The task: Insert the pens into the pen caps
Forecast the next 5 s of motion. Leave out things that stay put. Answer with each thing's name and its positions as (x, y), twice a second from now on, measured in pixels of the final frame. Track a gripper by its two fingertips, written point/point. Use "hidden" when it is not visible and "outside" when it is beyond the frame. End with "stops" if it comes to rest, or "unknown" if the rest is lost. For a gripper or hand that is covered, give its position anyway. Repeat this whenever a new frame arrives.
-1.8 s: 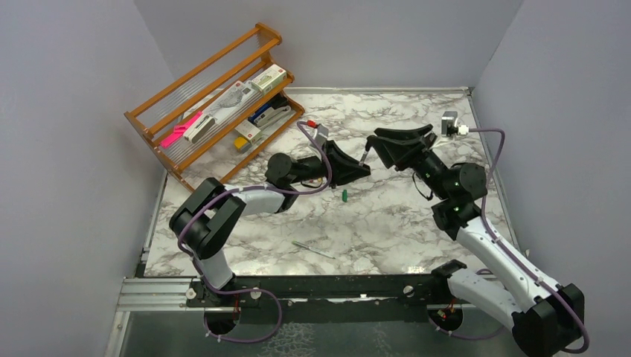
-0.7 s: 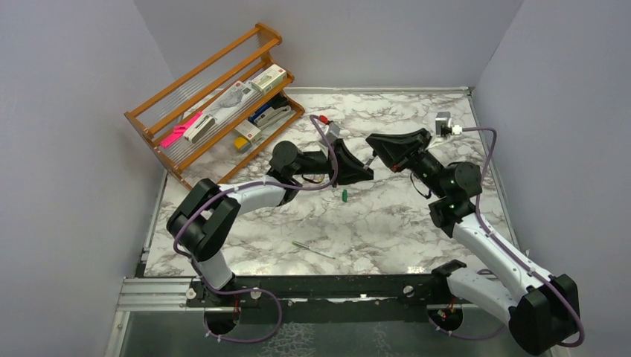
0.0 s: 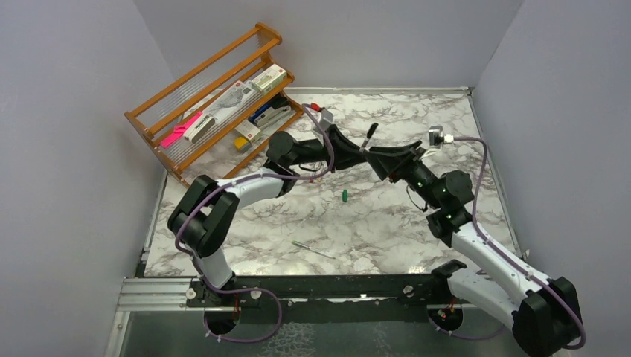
white pen with black cap: (368, 139) (351, 133) hidden hidden hidden hidden (330, 164) stops
robot's left gripper: (369, 154)/(369, 155) (341, 152)/(343, 153) (334, 159)/(335, 159) (330, 163)/(331, 163) (329, 167)/(332, 168) (329, 167)/(333, 168) (325, 143)/(335, 146) (290, 158)/(301, 157) (291, 153)/(302, 152) (292, 154)/(302, 153) (301, 156)/(314, 155)
robot's right gripper: (366, 150)/(372, 146) (383, 169)/(391, 169) (381, 175)/(387, 175) (381, 175)/(387, 175) (380, 175)/(387, 176) (376, 179)/(383, 178) (350, 209)/(357, 204) (320, 245)/(327, 232) (314, 255)/(321, 241) (309, 249)/(311, 245) (322, 237)/(323, 235)

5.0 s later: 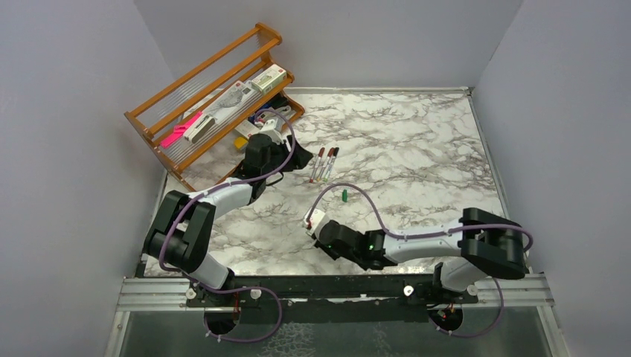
white pen with green tip: hidden (335, 196) (339, 190) (341, 186) (341, 179) (341, 171) (344, 163) (347, 157) (349, 157) (350, 154) (353, 150)
robot's left gripper: (299, 156)/(312, 155) (328, 160)/(337, 161) (339, 171)/(347, 173) (344, 174)/(345, 174) (345, 170)/(345, 170) (339, 158)/(339, 157) (336, 142)/(336, 141) (342, 142)/(342, 142) (346, 144)/(346, 144) (346, 144)/(346, 144) (336, 125)/(336, 127)
robot's right gripper: (321, 240)/(322, 238) (335, 197)/(337, 196) (335, 184)/(337, 183) (338, 180)/(340, 179) (337, 179)/(346, 172) (358, 155)/(370, 150) (365, 161)/(371, 158) (360, 162)/(363, 158) (356, 162)/(358, 160) (357, 161)/(357, 161) (360, 145)/(361, 144)

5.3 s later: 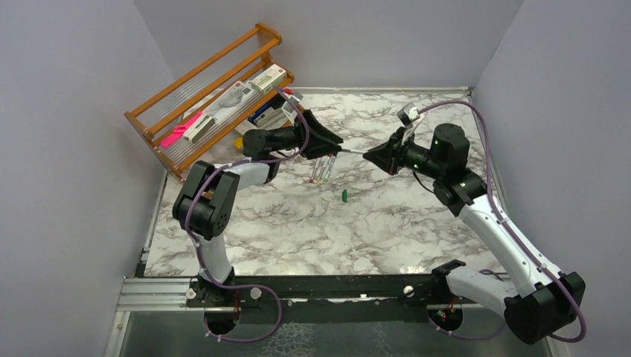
white pen with green tip: (355, 152) (355, 166) (355, 165) (356, 165) (358, 168) (360, 171) (362, 174) (346, 158) (333, 145) (322, 150) (318, 151)
robot's left gripper: (342, 139)/(341, 146) (345, 157)/(341, 167) (356, 171)/(350, 181) (359, 177)/(354, 184) (360, 176)/(355, 184) (361, 179)/(357, 185) (364, 185)/(362, 188) (355, 178)/(354, 179) (345, 157)/(346, 158) (330, 154)/(331, 154) (327, 155)/(328, 156)
robot's right gripper: (365, 153)/(366, 152) (364, 165)/(365, 163) (361, 166)/(362, 165) (360, 165)/(361, 164) (361, 170)/(362, 169) (363, 174)/(364, 173) (362, 175)/(363, 173) (368, 170)/(378, 161) (371, 176)/(384, 173) (356, 196)/(358, 196) (349, 198)/(350, 198)

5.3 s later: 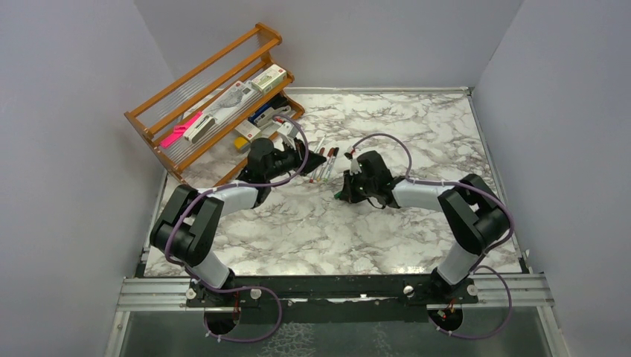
white pen with green tip: (317, 151) (315, 151) (315, 151) (315, 151) (313, 153) (313, 155) (327, 158) (341, 161) (355, 164) stops
green pen cap: (339, 195) hidden hidden hidden hidden hidden hidden hidden (367, 144) stops
robot's left gripper: (324, 157)/(325, 158) (323, 157)/(324, 158) (323, 157)/(324, 158) (321, 159)/(322, 159) (320, 160)/(321, 160) (321, 161)/(322, 161) (339, 169)/(339, 169) (355, 174)/(356, 174) (363, 177)/(363, 178) stops
robot's right gripper: (339, 197)/(341, 197) (332, 190)/(333, 190) (333, 184)/(343, 180) (335, 187)/(344, 182) (338, 185)/(341, 184) (346, 181)/(348, 180) (370, 148)/(372, 148) (370, 142)/(371, 141) (368, 144)/(369, 143) stops

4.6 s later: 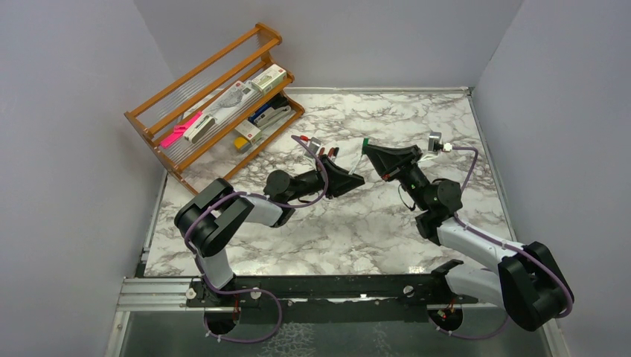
white pen with green tip: (356, 163) (356, 163) (356, 163) (356, 163) (358, 162) (362, 161) (366, 159) (369, 160) (371, 162) stops
green pen cap: (365, 145) (364, 146) (364, 145) (363, 145) (365, 146) (369, 146) (373, 146) (378, 148) (380, 152) stops
robot's left gripper: (364, 179)/(364, 180) (364, 179)/(364, 179) (364, 178)/(364, 179) (364, 178)/(364, 179) (365, 178)/(365, 179) (368, 172)/(368, 173) (377, 168)/(377, 169) (380, 168)/(379, 169) (380, 172)/(380, 173) stops
robot's right gripper: (366, 145)/(367, 144) (366, 146)/(366, 145) (365, 146)/(366, 145) (364, 145)/(365, 144) (364, 148)/(365, 147) (366, 151)/(367, 150) (372, 149)/(373, 148) (375, 150)/(377, 148) (369, 158)/(374, 153) (372, 162)/(377, 158) (373, 160)/(379, 157)

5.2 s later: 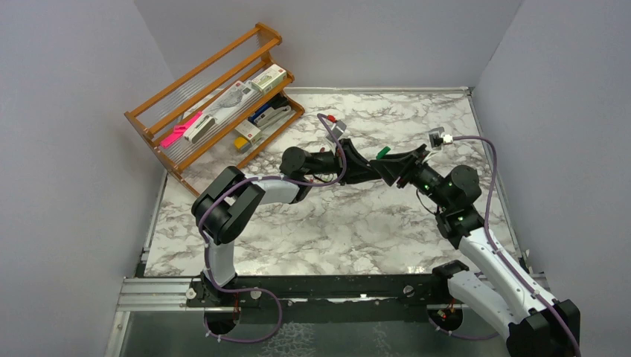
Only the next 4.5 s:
robot's right gripper: (373, 159)/(379, 155) (375, 158)/(381, 152) (377, 156)/(384, 150) (377, 161)/(385, 152) (380, 166)/(389, 157) (379, 150)/(388, 142) (377, 145)/(384, 138) (380, 142)/(381, 141) (380, 144)/(381, 143) (381, 148)/(382, 147)

